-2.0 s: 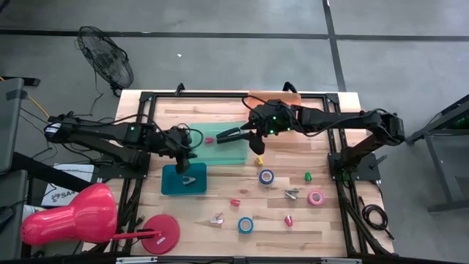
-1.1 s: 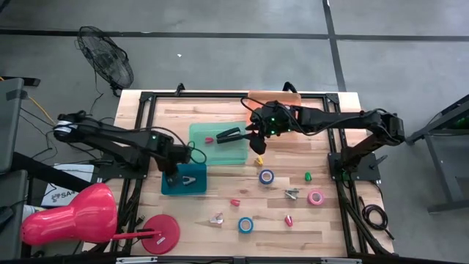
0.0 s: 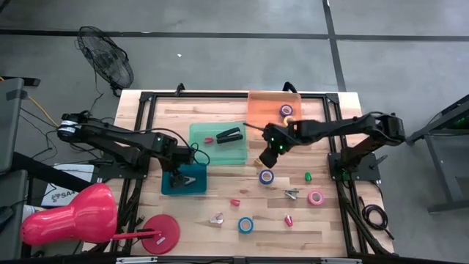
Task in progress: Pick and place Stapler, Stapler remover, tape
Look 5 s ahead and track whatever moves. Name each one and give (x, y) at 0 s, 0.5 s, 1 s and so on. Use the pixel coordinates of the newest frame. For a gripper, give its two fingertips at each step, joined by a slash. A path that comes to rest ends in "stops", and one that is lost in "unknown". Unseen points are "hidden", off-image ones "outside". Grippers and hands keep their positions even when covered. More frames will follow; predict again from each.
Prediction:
yellow mini stapler: (259, 161) (259, 161) (259, 161) (259, 160) (259, 159) (258, 158) (253, 152) (243, 146) hidden hidden hidden
robot's right gripper: (264, 157)/(268, 152) (261, 160)/(266, 155) (259, 162)/(263, 156) (255, 166)/(259, 161) (256, 168)/(258, 164) (255, 166)/(256, 165) (251, 154)/(252, 152) (236, 146)/(237, 144) (223, 145)/(223, 143) (224, 153)/(225, 151) (226, 152)/(226, 149)

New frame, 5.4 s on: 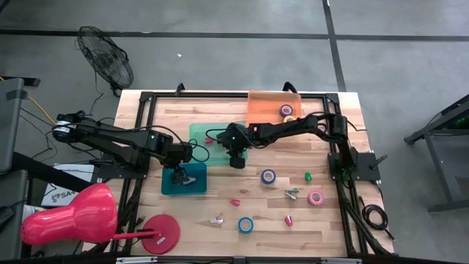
robot's left gripper: (179, 163)/(184, 174) (179, 162)/(184, 174) (180, 162)/(185, 174) (180, 162)/(184, 174) (182, 162)/(185, 174) (182, 162)/(185, 174) (182, 162)/(185, 174) (182, 162)/(186, 174) (194, 146)/(197, 159) (193, 137)/(197, 150) (192, 137)/(197, 149)
robot's right gripper: (227, 153)/(227, 148) (230, 151)/(230, 143) (256, 148)/(259, 139) (271, 171)/(271, 162) (269, 177)/(270, 168) (270, 174)/(271, 170) (268, 172)/(269, 171) (268, 143)/(269, 142) (271, 117)/(272, 117) (277, 115)/(278, 115) (281, 119)/(282, 118)

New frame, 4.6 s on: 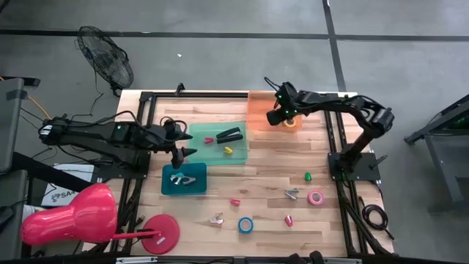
robot's left gripper: (193, 137)/(197, 150) (192, 137)/(197, 149) (192, 137)/(197, 150) (191, 139)/(196, 151) (191, 140)/(195, 152) (189, 140)/(193, 153) (187, 140)/(190, 153) stops
robot's right gripper: (278, 117)/(278, 117) (281, 120)/(283, 119) (278, 121)/(284, 118) (285, 118)/(291, 115) (299, 134)/(306, 132) (303, 150)/(310, 148) (305, 164)/(312, 163) (304, 174)/(312, 174) (305, 176)/(313, 176) (302, 179)/(309, 178) (294, 177)/(297, 177)

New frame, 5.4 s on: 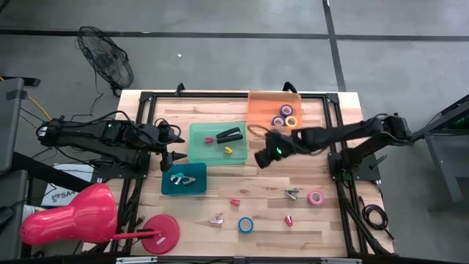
robot's right gripper: (260, 156)/(262, 156) (234, 145)/(235, 144) (234, 148)/(236, 147) (234, 150)/(237, 146) (237, 144)/(241, 140) (263, 152)/(268, 147) (270, 173)/(275, 168) (271, 191)/(277, 186) (268, 203)/(273, 198) (281, 213)/(287, 210) (292, 224)/(300, 220)

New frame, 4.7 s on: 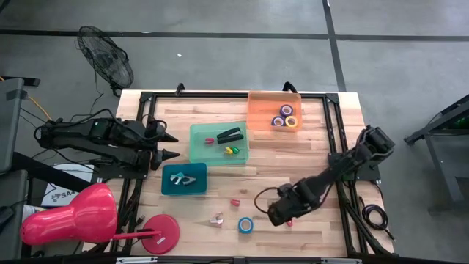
pink mini stapler: (289, 221) hidden hidden hidden hidden hidden (239, 163) (238, 155) (236, 144) hidden hidden
robot's left gripper: (178, 141)/(180, 154) (178, 141)/(180, 154) (177, 142)/(178, 155) (177, 141)/(179, 154) (177, 141)/(179, 154) (177, 141)/(179, 154) (177, 141)/(179, 154) (177, 141)/(180, 153) (177, 135)/(182, 146) (180, 135)/(185, 145) (183, 135)/(188, 145)
robot's right gripper: (288, 219)/(294, 216) (287, 224)/(298, 220) (287, 225)/(296, 221) (291, 223)/(296, 219) (292, 223)/(293, 221) (268, 219)/(270, 217) (242, 183)/(243, 181) (240, 147)/(241, 145) (237, 148)/(237, 146) (238, 149)/(239, 144) (241, 150)/(243, 141)

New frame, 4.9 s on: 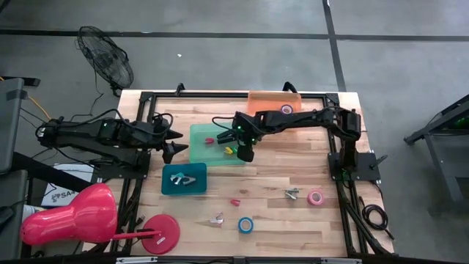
silver staple remover: (292, 194) (292, 194) (292, 194) (292, 194) (292, 194) hidden hidden hidden hidden hidden (230, 158)
robot's left gripper: (183, 135)/(188, 145) (183, 135)/(188, 146) (183, 136)/(188, 147) (184, 140)/(187, 152) (184, 142)/(186, 155) (184, 144)/(185, 157) (184, 144)/(185, 157) (184, 144)/(185, 157) (184, 144)/(185, 157) (192, 146)/(192, 159) (215, 148)/(213, 164)
robot's right gripper: (239, 151)/(241, 141) (267, 154)/(269, 145) (287, 169)/(291, 160) (289, 183)/(294, 168) (292, 198)/(298, 186) (288, 198)/(293, 184) (294, 202)/(297, 189) (295, 198)/(296, 192) (285, 199)/(286, 195) (251, 181)/(252, 176) (232, 165)/(233, 161)

